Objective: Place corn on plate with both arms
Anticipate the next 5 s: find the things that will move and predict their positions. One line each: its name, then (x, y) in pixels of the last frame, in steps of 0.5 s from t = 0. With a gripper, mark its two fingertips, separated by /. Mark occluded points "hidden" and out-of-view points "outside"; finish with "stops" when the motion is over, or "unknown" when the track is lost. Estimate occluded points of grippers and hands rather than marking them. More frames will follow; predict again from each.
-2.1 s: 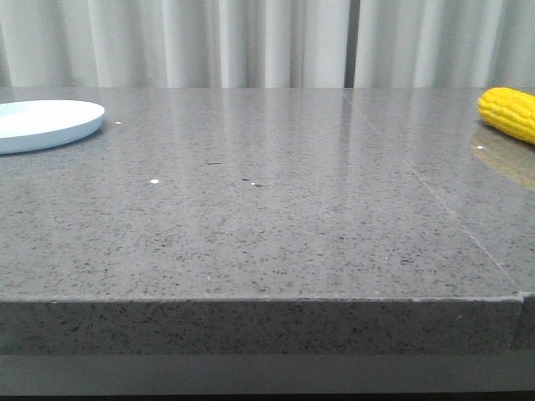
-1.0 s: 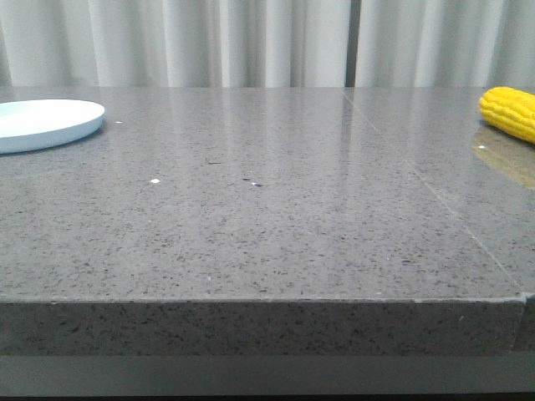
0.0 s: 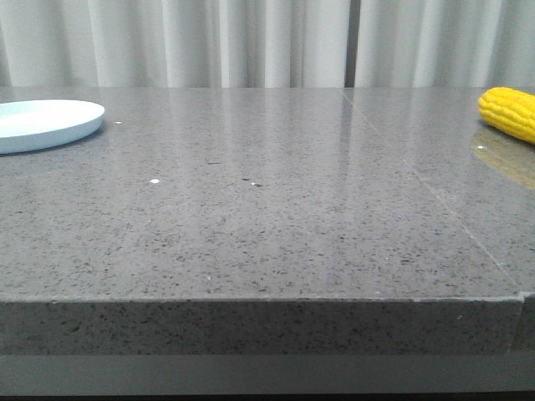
light blue plate: (40, 125) (40, 125) (40, 125) (40, 125) (40, 125) (41, 125) (42, 125) (48, 124) (81, 102) (156, 96) (235, 151)
robot's left gripper: outside outside outside outside outside outside outside outside outside (123, 30)/(124, 30) (183, 94)/(191, 93)

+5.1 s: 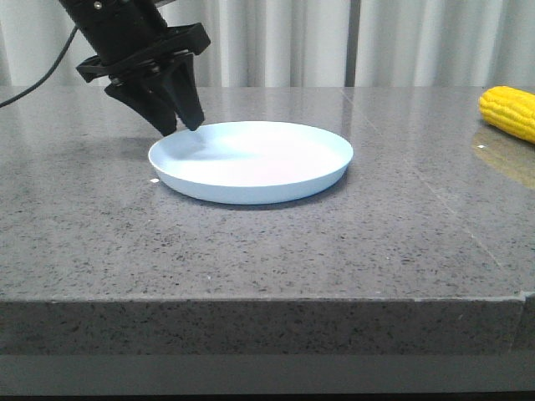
yellow corn cob: (513, 114) (513, 114) (513, 114) (513, 114) (513, 114) (513, 114) (513, 114) (513, 114) (513, 114) (494, 108) (396, 78)
robot's left gripper: (178, 95)/(198, 91) outside outside outside outside stops
robot's right gripper: outside outside outside outside outside outside outside outside (508, 104)/outside (508, 128)/outside (419, 71)/(453, 74)

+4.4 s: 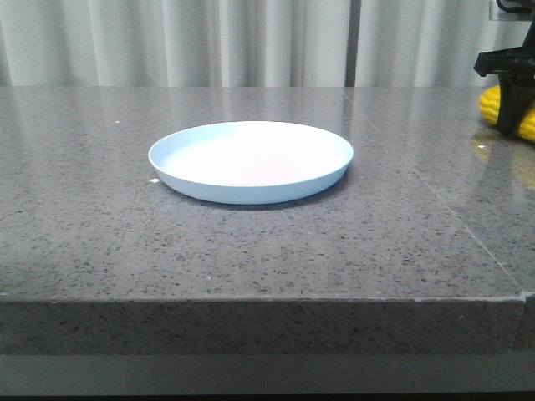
yellow corn cob: (513, 114) (416, 84) (326, 70) (270, 120) (250, 141) stops
robot's right gripper: (508, 130)/outside (457, 80)/(492, 83) (284, 80)/(322, 87) (245, 130)/(288, 139) (237, 73)/(301, 87) outside outside outside outside outside outside

